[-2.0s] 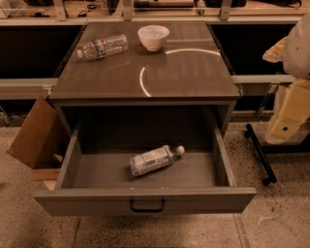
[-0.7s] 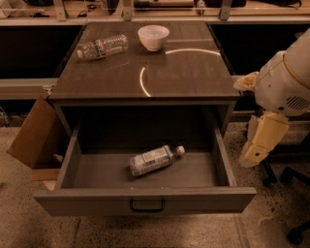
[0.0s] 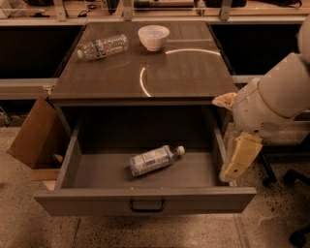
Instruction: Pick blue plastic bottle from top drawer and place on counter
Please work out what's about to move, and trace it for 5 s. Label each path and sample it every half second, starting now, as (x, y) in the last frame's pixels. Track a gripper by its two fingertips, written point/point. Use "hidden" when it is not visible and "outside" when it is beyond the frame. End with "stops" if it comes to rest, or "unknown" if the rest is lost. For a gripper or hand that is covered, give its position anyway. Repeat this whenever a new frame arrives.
robot gripper with yellow fingers: (214, 102)/(225, 179) (198, 110)/(211, 184) (192, 113)/(207, 182) (183, 117)/(201, 179) (173, 118)/(192, 174) (165, 120)/(184, 174) (158, 124)/(177, 174) (155, 129)/(173, 178) (149, 135)/(169, 183) (148, 146)/(162, 178) (153, 147)/(164, 173)

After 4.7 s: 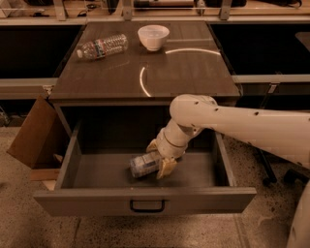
plastic bottle with blue and white label: (155, 162) (163, 158) (171, 153) (179, 148) (187, 139) (186, 117) (184, 94) (179, 81) (176, 76) (174, 72) (174, 70)
robot gripper with yellow fingers: (148, 150)/(159, 177) (156, 146)/(167, 171) (164, 141)/(174, 165) (172, 136)/(182, 158) (180, 126)/(190, 151) (177, 105)/(188, 127) (174, 82)/(184, 104) (170, 70)/(177, 91) (168, 66)/(173, 85) (167, 63)/(170, 80) (167, 61)/(170, 77)

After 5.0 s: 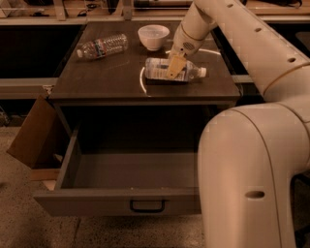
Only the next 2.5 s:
plastic bottle with blue and white label: (174, 70) (172, 66) (171, 63) stops
robot gripper with yellow fingers: (167, 61)/(170, 77) (166, 57)/(168, 74) (164, 50)/(166, 75) (168, 40)/(169, 78) (177, 31)/(177, 76) (192, 23)/(194, 71)

